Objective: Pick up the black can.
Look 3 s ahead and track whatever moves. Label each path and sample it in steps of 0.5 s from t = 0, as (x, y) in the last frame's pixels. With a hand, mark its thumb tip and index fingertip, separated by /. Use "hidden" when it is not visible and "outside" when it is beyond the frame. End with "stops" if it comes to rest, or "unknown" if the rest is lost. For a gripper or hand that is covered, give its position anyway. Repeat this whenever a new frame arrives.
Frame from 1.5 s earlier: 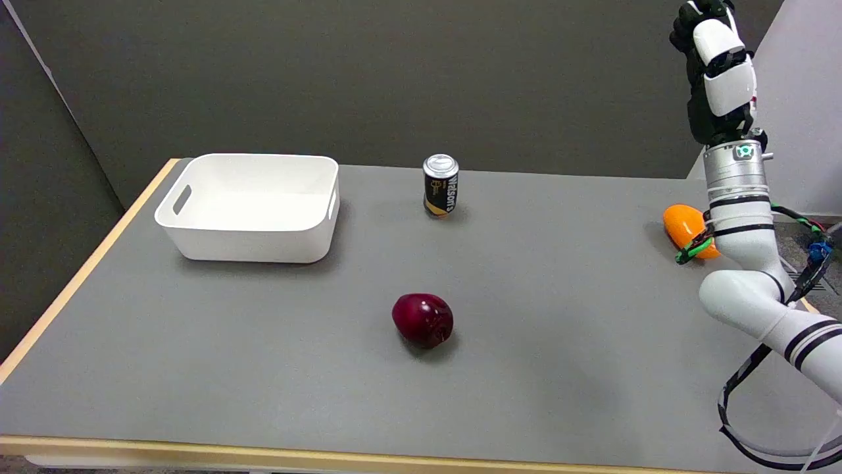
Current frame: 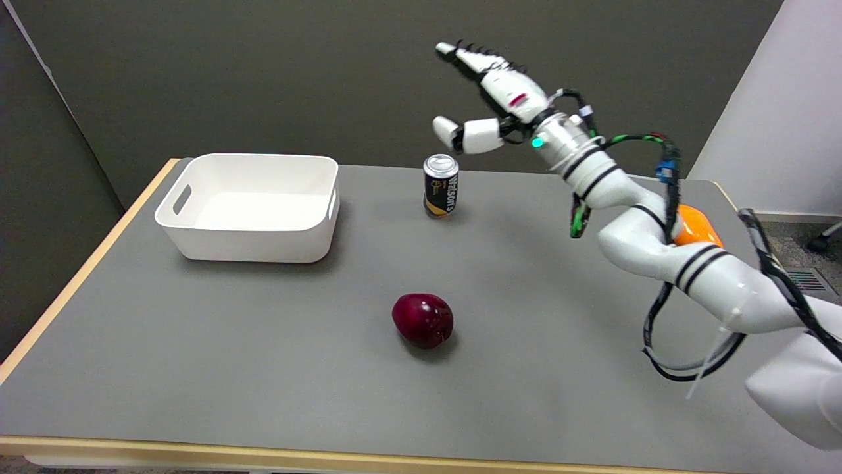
white five-fingered robot hand: (437, 122)/(438, 47) (420, 146)/(419, 76) (403, 169)/(401, 104) (400, 184)/(396, 125) (415, 190)/(415, 139) (420, 198)/(429, 164) (410, 186)/(420, 158)

